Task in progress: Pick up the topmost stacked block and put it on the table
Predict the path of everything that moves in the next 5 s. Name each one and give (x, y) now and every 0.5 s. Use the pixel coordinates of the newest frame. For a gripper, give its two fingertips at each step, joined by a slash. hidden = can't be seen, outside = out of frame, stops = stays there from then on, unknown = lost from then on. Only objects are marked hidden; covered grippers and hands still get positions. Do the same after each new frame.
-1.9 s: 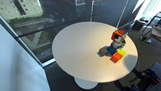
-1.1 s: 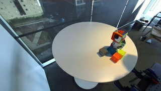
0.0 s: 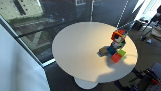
gripper: (159, 22)/(154, 22) (144, 22)/(137, 23) (136, 24)/(128, 27) (135, 27)/(126, 30) (133, 28)/(125, 31) (133, 28)/(125, 31) (132, 29)/(124, 33) (130, 30)/(122, 34) (127, 31)/(119, 35) (125, 30)/(118, 35) (124, 33)/(117, 36)

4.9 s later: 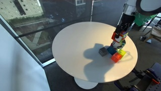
multicolored soft block with orange edges: (120, 36) (120, 35) (118, 39) (116, 42) (114, 46) (111, 49) (107, 51) (107, 53) (104, 54) (103, 56) (103, 58)
gripper: (124, 32)/(117, 36) (123, 33)/(118, 35) (125, 31)/(121, 33) (122, 34)/(118, 37) (118, 41)/(114, 44) (111, 46)/(107, 49) (110, 47)/(106, 50) (110, 48)/(106, 51) (107, 50)/(103, 53) (105, 52)/(101, 55) (107, 53)/(102, 57)

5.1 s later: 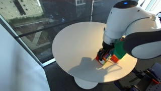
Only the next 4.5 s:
gripper: (107, 52)/(101, 57) (108, 50)/(100, 56) (112, 48)/(103, 54) (119, 45)/(110, 51) (128, 40)/(119, 47) (139, 35)/(130, 42) (148, 29)/(140, 36) (155, 23)/(148, 28) (160, 17)/(154, 21) (160, 17)/(153, 21)

